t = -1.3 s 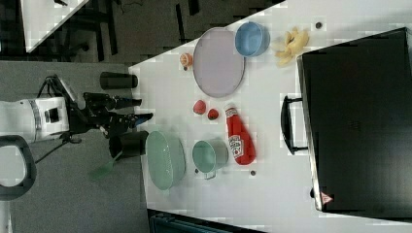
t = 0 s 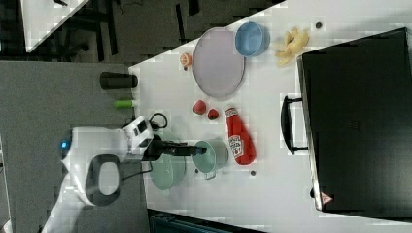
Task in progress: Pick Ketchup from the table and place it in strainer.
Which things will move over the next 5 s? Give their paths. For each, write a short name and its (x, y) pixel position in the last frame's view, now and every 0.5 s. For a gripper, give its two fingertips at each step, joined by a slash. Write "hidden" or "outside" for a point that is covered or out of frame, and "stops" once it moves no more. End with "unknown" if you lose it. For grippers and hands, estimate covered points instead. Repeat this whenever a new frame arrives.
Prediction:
red ketchup bottle: (240, 137) (240, 137) (239, 137) (238, 138) (236, 138) (209, 142) (178, 147) (161, 151) (163, 154) (165, 158) (165, 159)
black robot gripper: (206, 151)/(196, 149) (224, 143)/(216, 140) (234, 140)/(227, 137) (238, 140)/(231, 137) (241, 140)/(234, 138) (215, 143)/(208, 142) (182, 148)/(176, 146) (165, 153)/(159, 151) (167, 159)/(161, 157) (169, 165)/(163, 163) (168, 155)/(158, 147)

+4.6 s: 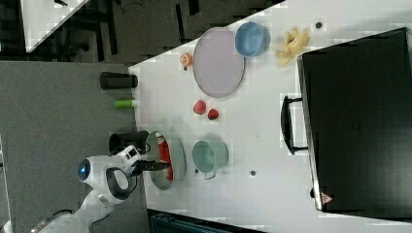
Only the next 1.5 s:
black robot gripper: (169, 165)/(164, 164) (168, 153)/(158, 144) (167, 141)/(152, 125) (166, 129)/(146, 105)

